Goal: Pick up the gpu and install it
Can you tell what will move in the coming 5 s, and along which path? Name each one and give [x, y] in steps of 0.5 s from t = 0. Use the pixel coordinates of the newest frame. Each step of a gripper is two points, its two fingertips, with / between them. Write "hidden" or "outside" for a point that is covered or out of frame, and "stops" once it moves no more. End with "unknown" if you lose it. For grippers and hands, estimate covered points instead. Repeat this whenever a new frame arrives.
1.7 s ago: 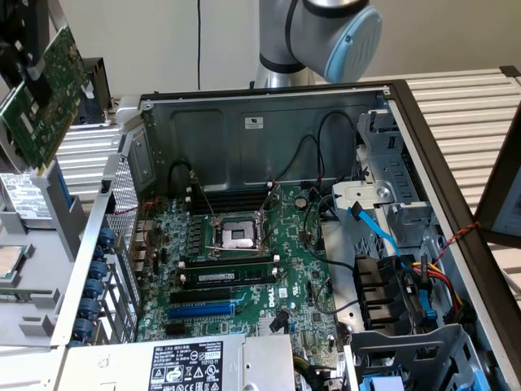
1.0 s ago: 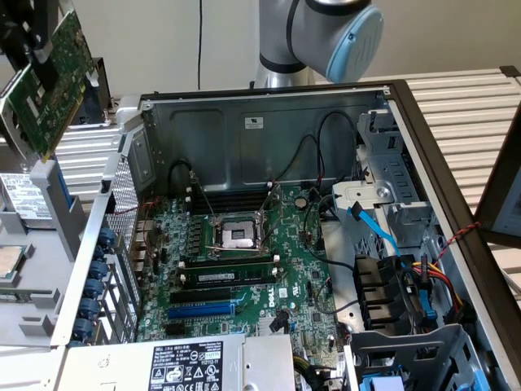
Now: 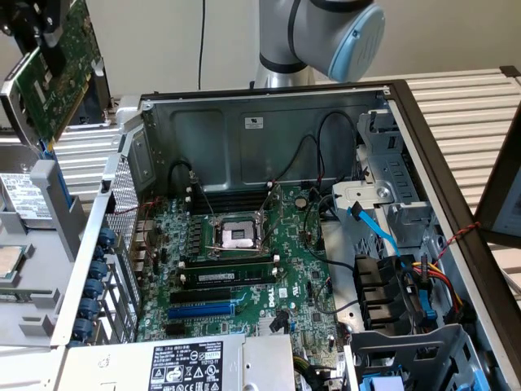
green graphics card with black fan: [55, 74] [52, 76] [61, 75] [78, 71] [95, 72] [113, 73] [130, 74] [144, 75] [156, 75] [169, 74] [187, 72]
black two-finger gripper: [46, 76]/[57, 74] [43, 78]/[55, 76] [53, 77]/[64, 75] [70, 73]/[82, 72] [87, 74]/[100, 72] [104, 75]/[118, 73] [121, 75]/[136, 74] [135, 76]/[151, 74] [147, 76]/[163, 74] [160, 75]/[177, 73] [178, 73]/[196, 72]

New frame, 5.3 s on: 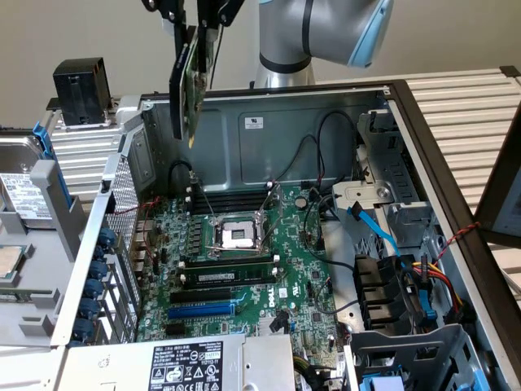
green graphics card with black fan: [192, 72] [199, 72] [202, 73] [203, 73] [203, 73] [203, 74] [203, 74] [204, 75] [205, 79] [206, 82] [206, 86]
black two-finger gripper: [183, 72]/[202, 72] [189, 72]/[208, 72] [193, 73]/[212, 73] [194, 73]/[214, 73] [194, 73]/[214, 73] [193, 74]/[214, 74] [193, 74]/[215, 74] [193, 74]/[215, 75] [195, 78]/[215, 77] [196, 82]/[216, 80] [198, 87]/[216, 84]

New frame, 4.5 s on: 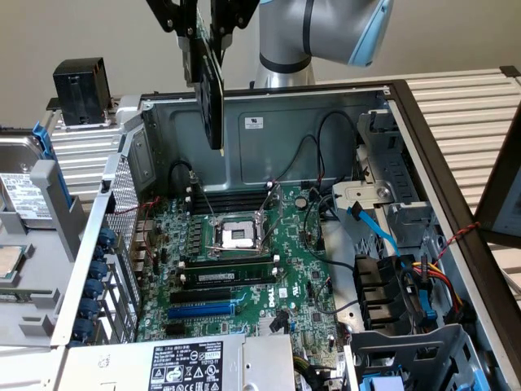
green graphics card with black fan: [206, 82] [206, 86] [207, 90] [207, 94] [208, 99] [208, 104] [207, 108] [207, 110] [207, 112] [207, 114] [208, 117]
black two-finger gripper: [196, 82]/[216, 80] [198, 87]/[216, 84] [200, 93]/[217, 88] [201, 98]/[217, 91] [203, 103]/[217, 95] [204, 109]/[217, 100] [205, 113]/[216, 104] [206, 116]/[216, 106] [207, 119]/[216, 109] [208, 122]/[216, 111] [210, 124]/[217, 113]

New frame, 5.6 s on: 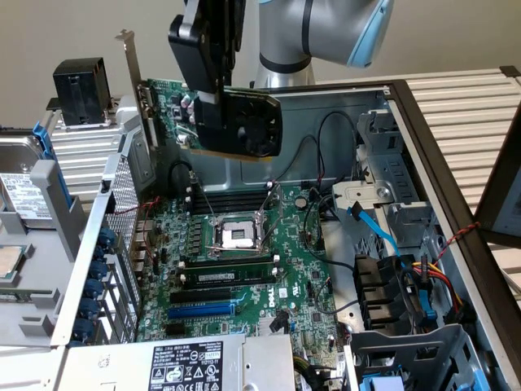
green graphics card with black fan: [211, 119] [213, 123] [214, 130] [214, 140] [213, 147] [212, 154] [212, 155] [212, 160] [211, 165] [209, 170] [206, 180]
black two-finger gripper: [213, 127]/[218, 116] [216, 131]/[220, 120] [218, 138]/[219, 127] [219, 147]/[219, 136] [218, 155]/[218, 143] [217, 162]/[217, 151] [218, 163]/[218, 152] [219, 168]/[219, 156] [219, 173]/[218, 161] [217, 178]/[217, 167] [214, 189]/[214, 177]

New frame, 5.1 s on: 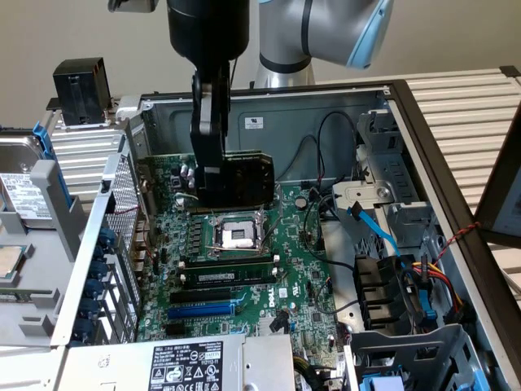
green graphics card with black fan: [206, 182] [205, 193] [203, 202] [202, 209] [201, 213] [201, 219] [201, 226] [200, 229] [200, 234] [199, 240] [198, 250]
black two-finger gripper: [213, 191]/[214, 179] [211, 202]/[212, 191] [209, 211]/[211, 199] [208, 218]/[209, 206] [208, 222]/[209, 211] [208, 228]/[210, 217] [208, 235]/[210, 223] [208, 238]/[209, 227] [207, 243]/[208, 231] [205, 249]/[207, 237] [205, 258]/[206, 247]

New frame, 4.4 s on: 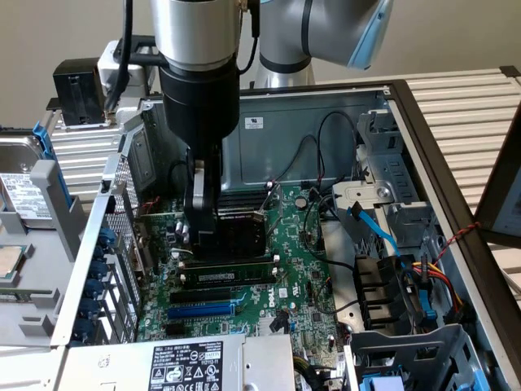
green graphics card with black fan: [199, 238] [198, 248] [197, 256] [196, 260] [195, 264] [193, 269] [192, 271] [190, 273] [188, 274] stops
black two-finger gripper: [205, 247]/[207, 235] [205, 256]/[206, 245] [204, 264]/[205, 253] [203, 268]/[204, 257] [202, 272]/[203, 261] [200, 276]/[202, 265] [199, 278]/[201, 267] [197, 279]/[199, 268] [196, 281]/[197, 269] stops

